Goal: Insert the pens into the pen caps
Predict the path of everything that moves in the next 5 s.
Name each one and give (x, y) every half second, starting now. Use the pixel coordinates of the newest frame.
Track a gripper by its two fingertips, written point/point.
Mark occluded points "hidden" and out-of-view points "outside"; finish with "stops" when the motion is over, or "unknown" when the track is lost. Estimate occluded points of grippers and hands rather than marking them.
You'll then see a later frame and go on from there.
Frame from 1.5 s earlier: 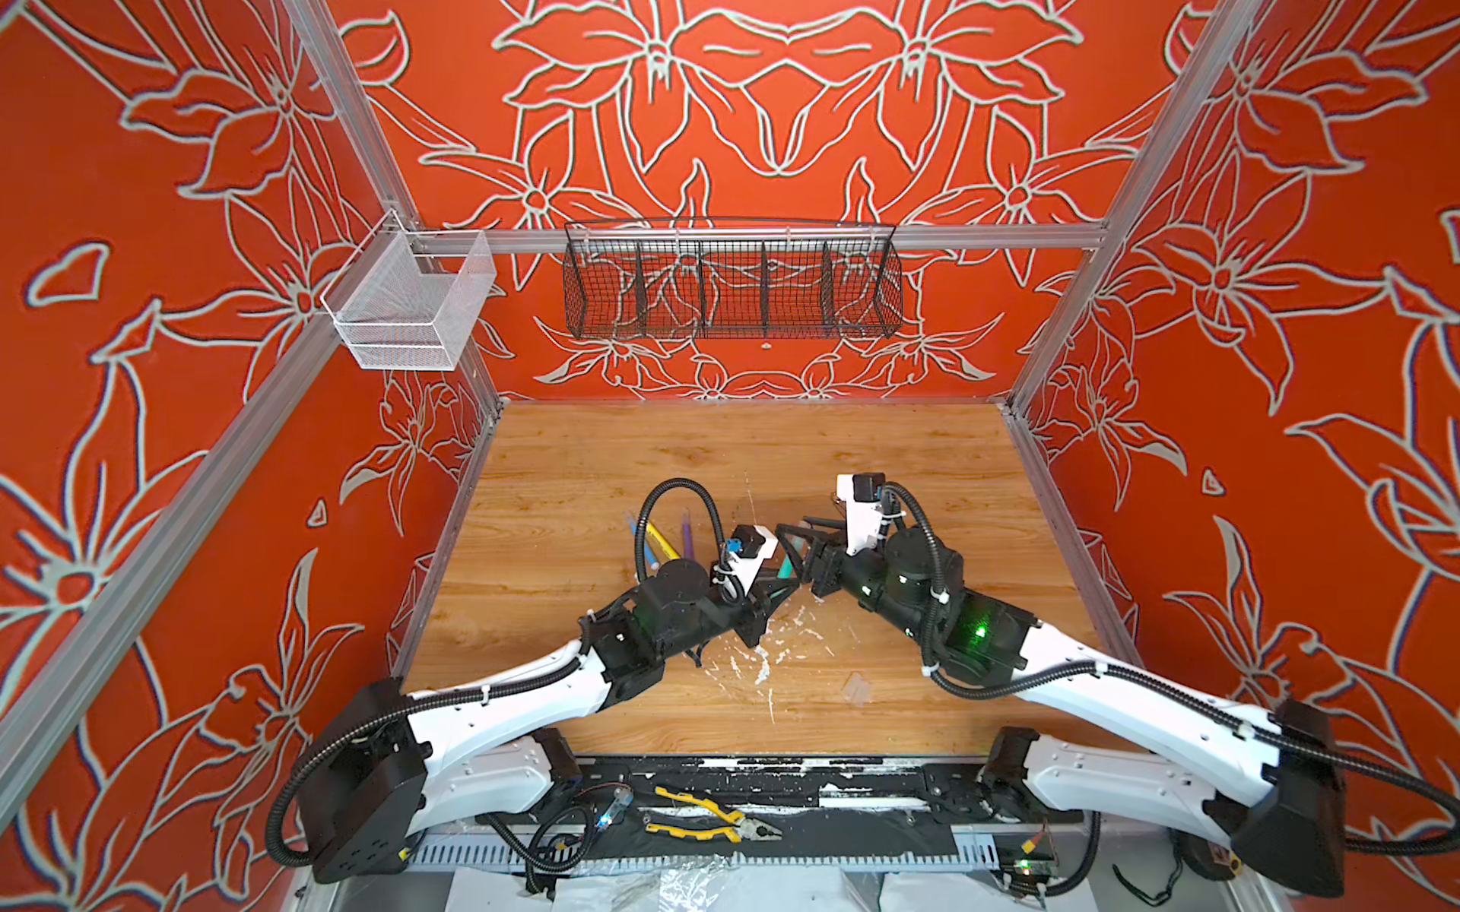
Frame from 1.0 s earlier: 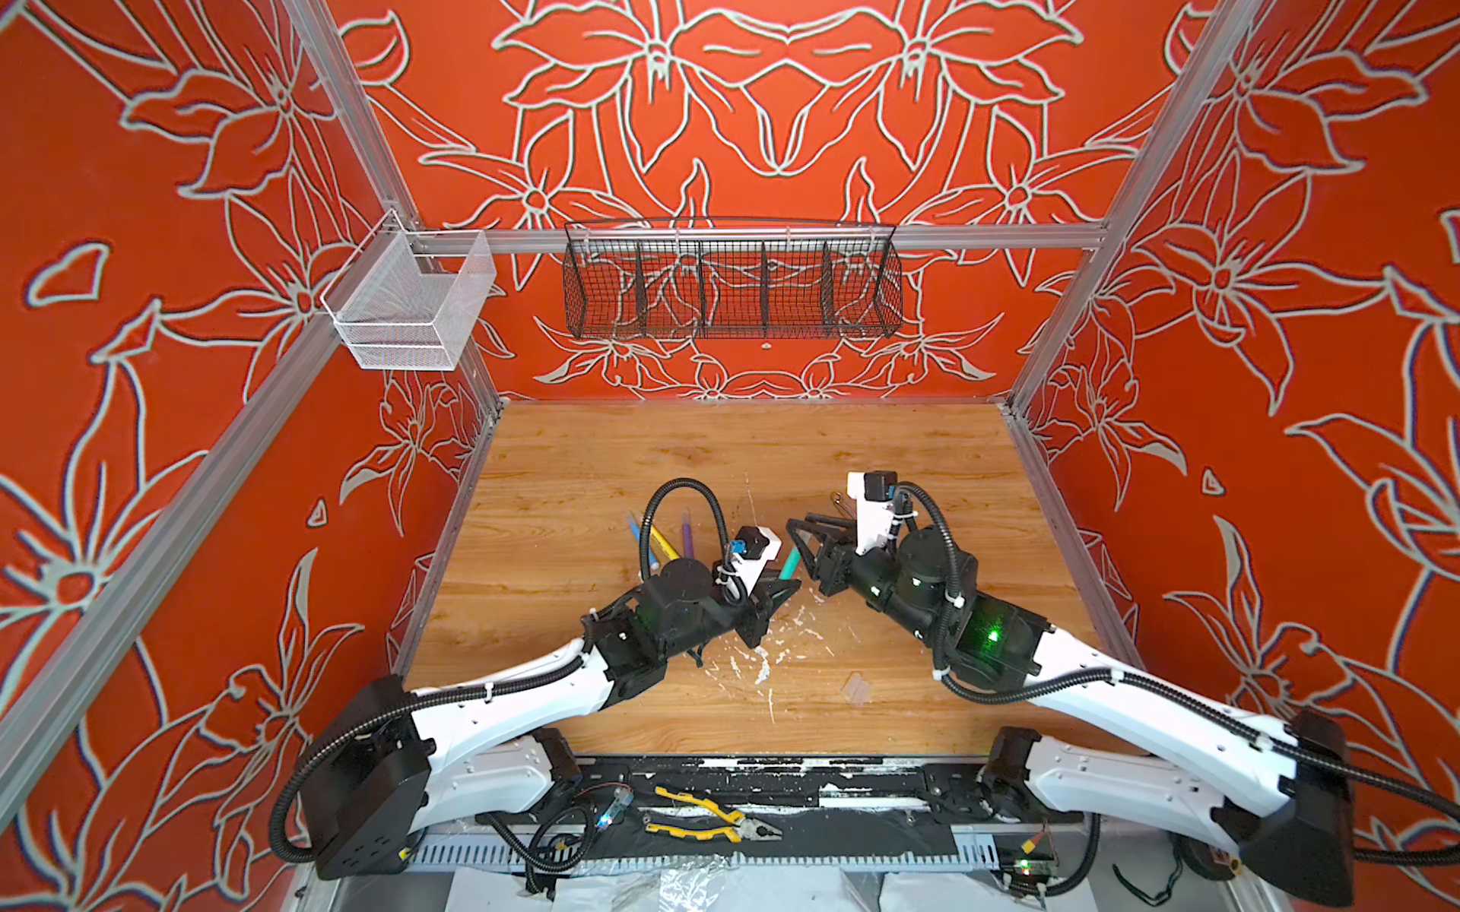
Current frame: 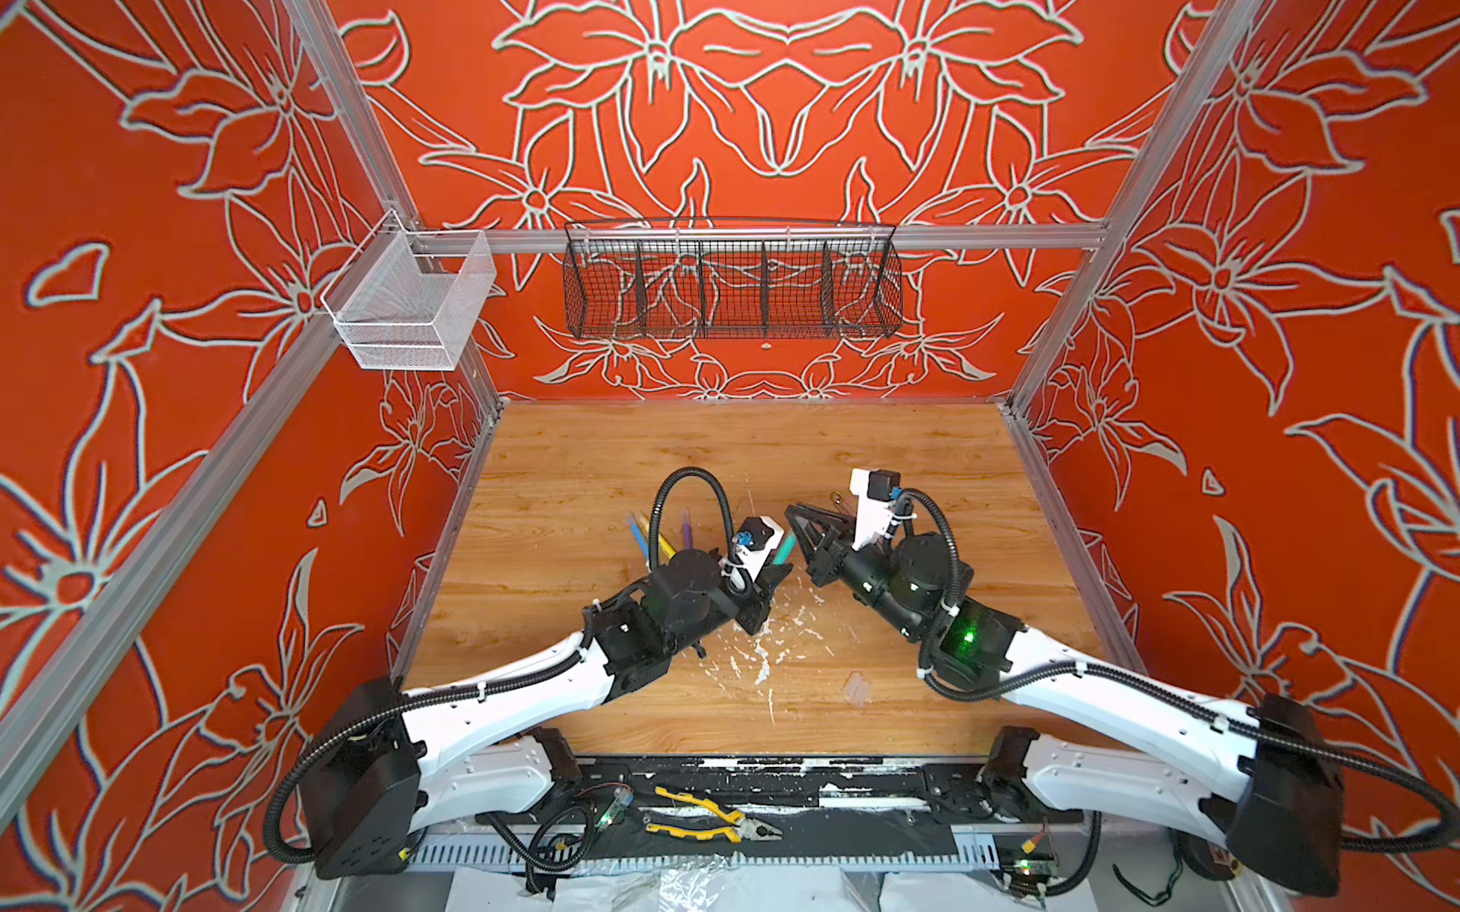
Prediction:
green pen: (778, 559) (768, 561) (759, 564) (754, 559) (754, 558) (755, 565) (755, 547) (711, 508) hidden hidden hidden
clear pen cap: (794, 515) hidden hidden (769, 518) (771, 521) (773, 527) (772, 514) (716, 477) hidden hidden hidden
robot's left gripper: (781, 556)/(786, 561) (764, 563)/(770, 568) (759, 565)/(764, 569) (758, 555)/(763, 560) (757, 549)/(762, 554) (755, 563)/(761, 568) (752, 541)/(758, 547) (712, 495)/(719, 498) (693, 535)/(700, 535) (713, 538)/(719, 538) (714, 553)/(720, 554)
robot's right gripper: (783, 512)/(788, 510) (760, 523)/(766, 522) (752, 528)/(758, 526) (754, 518)/(760, 516) (761, 512)/(766, 511) (765, 523)/(769, 522) (760, 504)/(765, 504) (745, 558)/(765, 556) (791, 538)/(829, 538) (798, 546)/(841, 546) (798, 548)/(841, 548)

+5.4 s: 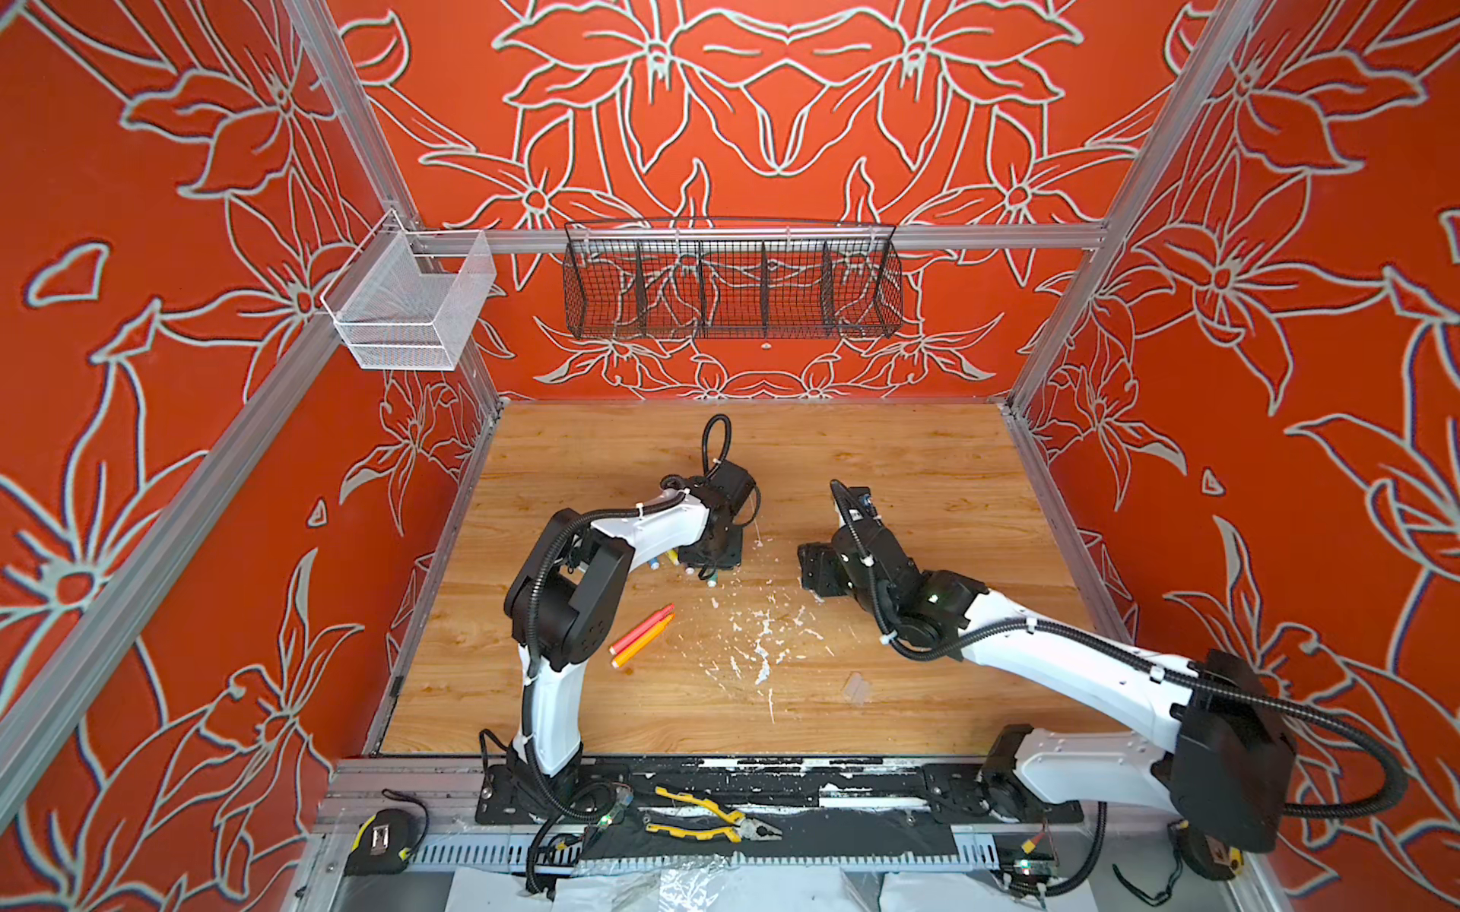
robot's left gripper: (707, 559)/(724, 560) (666, 553)/(691, 552) (628, 632)/(659, 628) (625, 639)/(660, 632) (623, 644)/(659, 638) (635, 653)/(667, 648) (646, 659)/(665, 657) (656, 655)/(664, 655) (654, 659)/(666, 658) (660, 658)/(666, 658) (741, 529)/(748, 531)

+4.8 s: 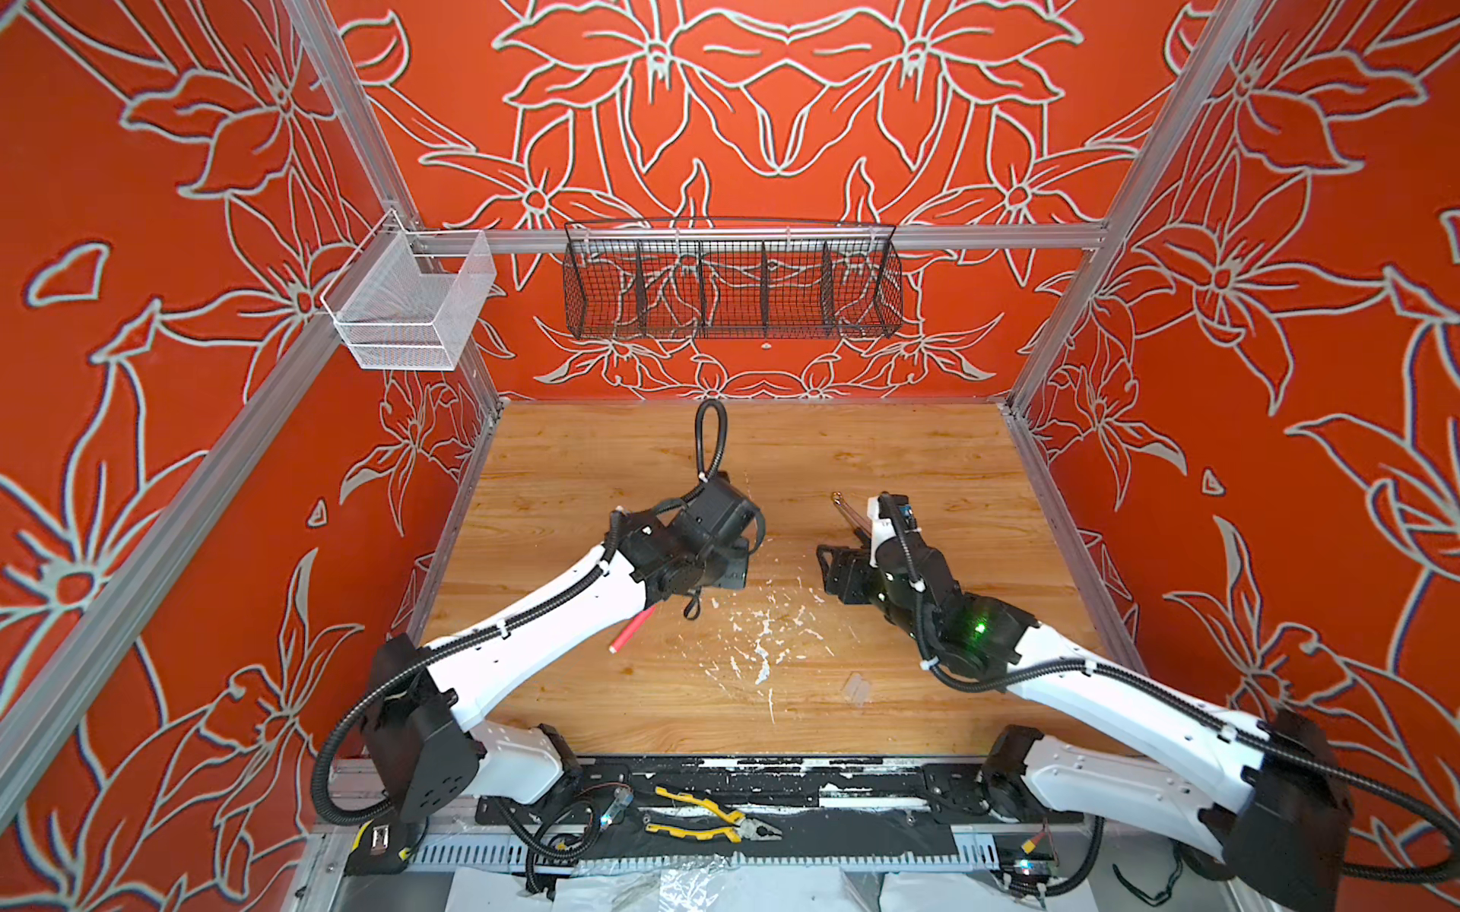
orange pen: hidden hidden (800, 558) (815, 567) (817, 567) (811, 564) (733, 539) (715, 532) stops
robot's left gripper: (723, 558)/(729, 559) (763, 566)/(768, 569) (789, 570)/(795, 575) (801, 579)/(806, 584) (793, 571)/(816, 593) (799, 571)/(805, 577) (726, 542)/(733, 545) stops
robot's right gripper: (818, 547)/(858, 549) (821, 556)/(849, 555) (796, 562)/(815, 560) (803, 561)/(808, 560) (798, 563)/(802, 563) (792, 565)/(801, 563) (822, 541)/(847, 544) (838, 640)/(871, 640) (854, 689)/(888, 689) (850, 694)/(878, 694) (855, 700)/(875, 699)

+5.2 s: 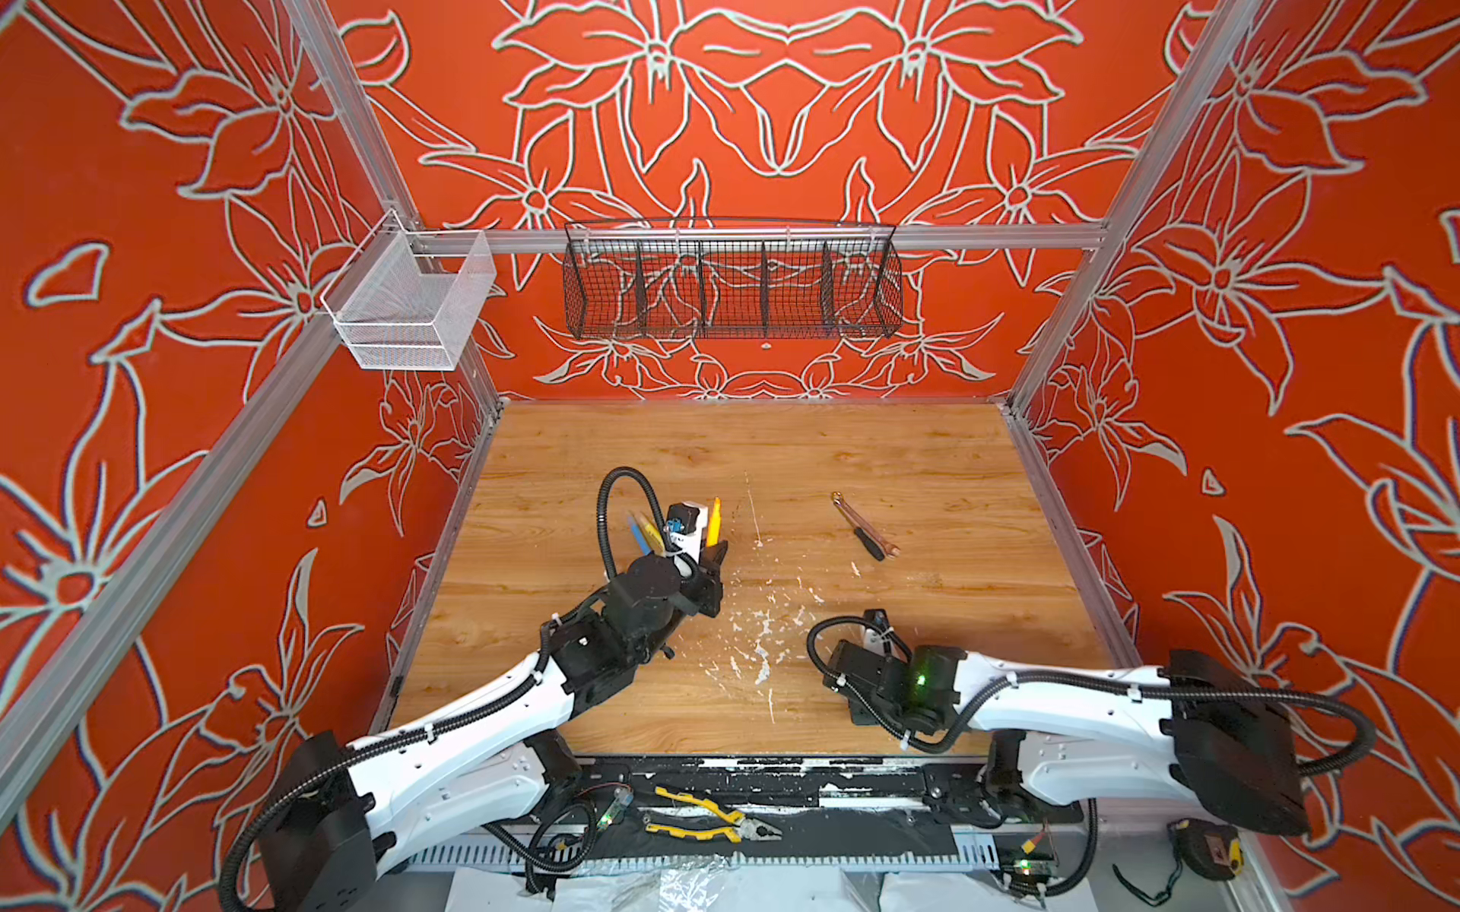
orange pen: (712, 531) (714, 532) (718, 537) (729, 543) (743, 553) (755, 562) (759, 566) (764, 570) (755, 565) stops
clear pen cap: hidden hidden hidden hidden hidden (808, 532) (798, 523) (787, 513) (771, 515) (762, 527) (760, 532)
robot's left gripper: (716, 541)/(724, 544) (718, 542)/(725, 544) (724, 545)/(730, 548) (737, 552)/(744, 555) (751, 561)/(757, 565) (765, 574)/(770, 579) (771, 582)/(776, 587) (773, 584)/(778, 589) (766, 575)/(771, 580) stops
robot's right gripper: (858, 699)/(873, 699) (859, 695)/(871, 695) (863, 692)/(871, 692) (860, 620)/(868, 621) (807, 534)/(814, 533) (796, 517)/(803, 515) (786, 515)/(792, 513) (779, 511)/(784, 509) (762, 514)/(767, 512) (752, 526)/(756, 524) (742, 548)/(751, 543)

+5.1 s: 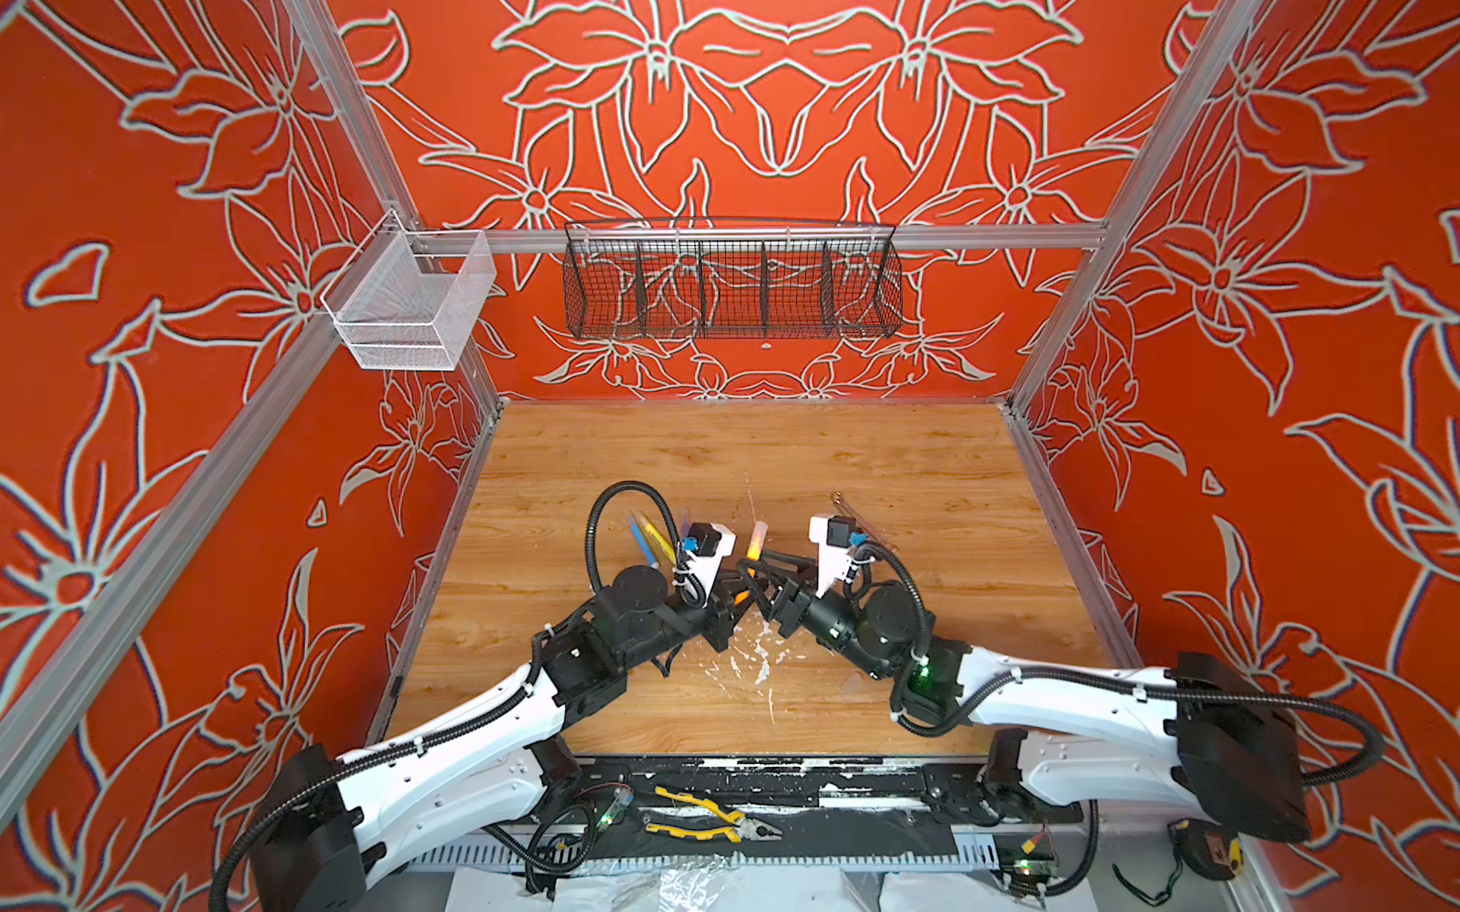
orange pen: (751, 568) (751, 568) (751, 568) (751, 570) (756, 562) (770, 544) (761, 530) (732, 515) (723, 513) (748, 536) hidden
clear pen cap: (760, 534) (762, 534) (762, 534) (762, 537) (767, 530) (784, 511) (773, 498) (737, 486) (723, 492) hidden hidden
robot's left gripper: (761, 578)/(766, 583) (763, 579)/(768, 584) (765, 578)/(770, 583) (764, 580)/(769, 585) (763, 573)/(769, 578) (774, 550)/(780, 554) (777, 533)/(783, 538) (742, 532)/(748, 535) (723, 545)/(730, 545) (741, 564)/(748, 564) (751, 577)/(757, 577)
robot's right gripper: (737, 560)/(751, 552) (767, 542)/(793, 535) (755, 507)/(781, 504) (748, 515)/(763, 513) (747, 514)/(753, 514) (769, 494)/(774, 494) (777, 483)/(782, 484) (754, 533)/(780, 534) (865, 474)/(923, 487) (882, 504)/(940, 517) (880, 505)/(936, 518)

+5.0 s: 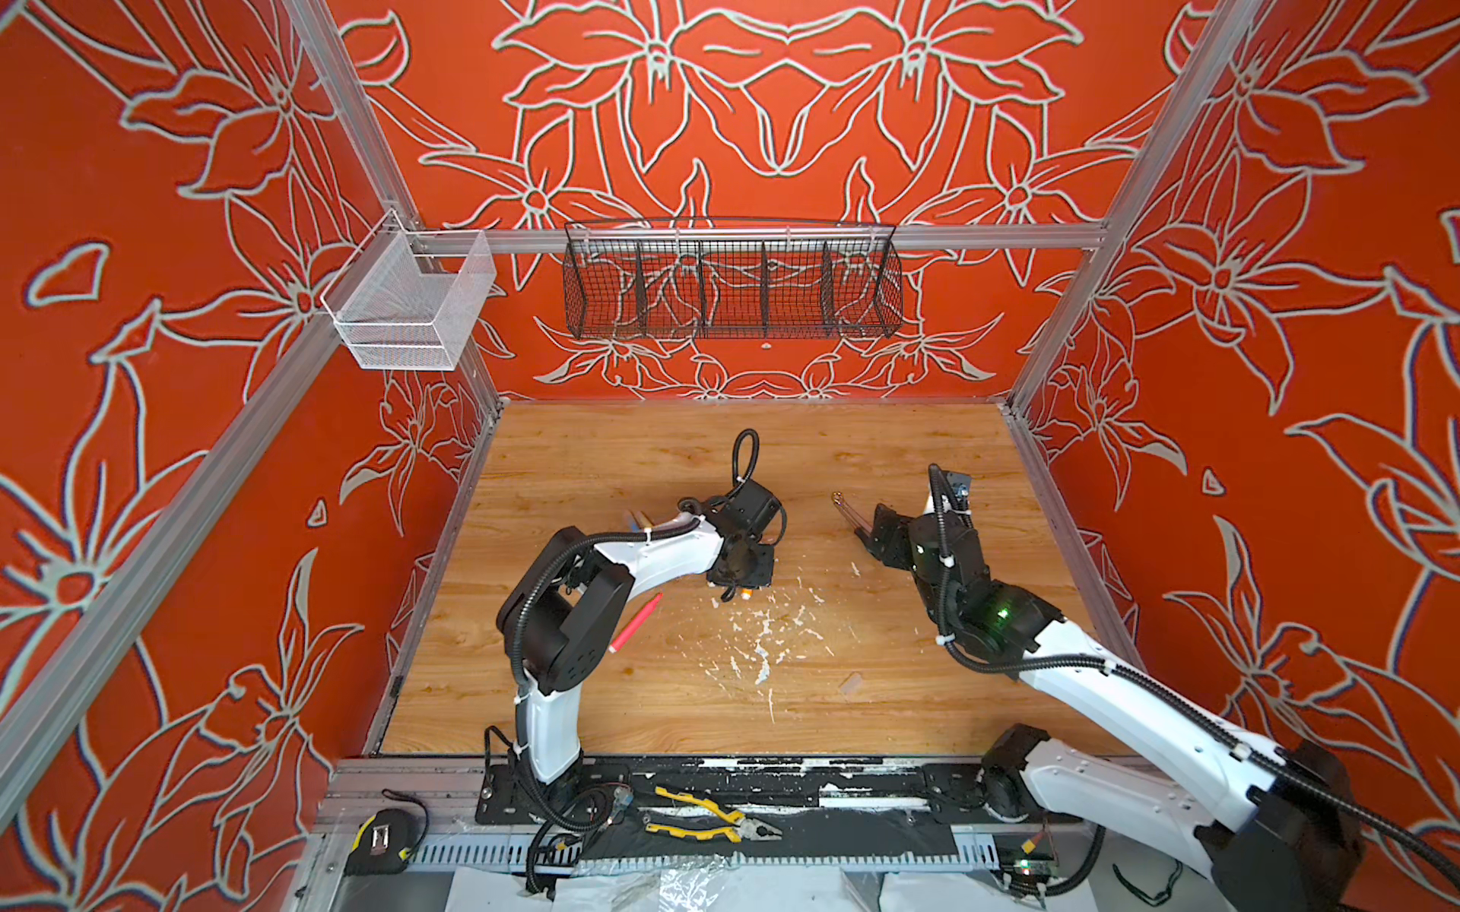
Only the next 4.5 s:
robot's left gripper: (751, 577)/(757, 577) (743, 575)/(751, 576) (716, 557)/(740, 563) (624, 577)/(660, 574) (624, 611)/(660, 603) (627, 634)/(656, 626) (637, 647)/(653, 643) (648, 643)/(655, 642) (651, 639)/(657, 638) (680, 524)/(686, 523)

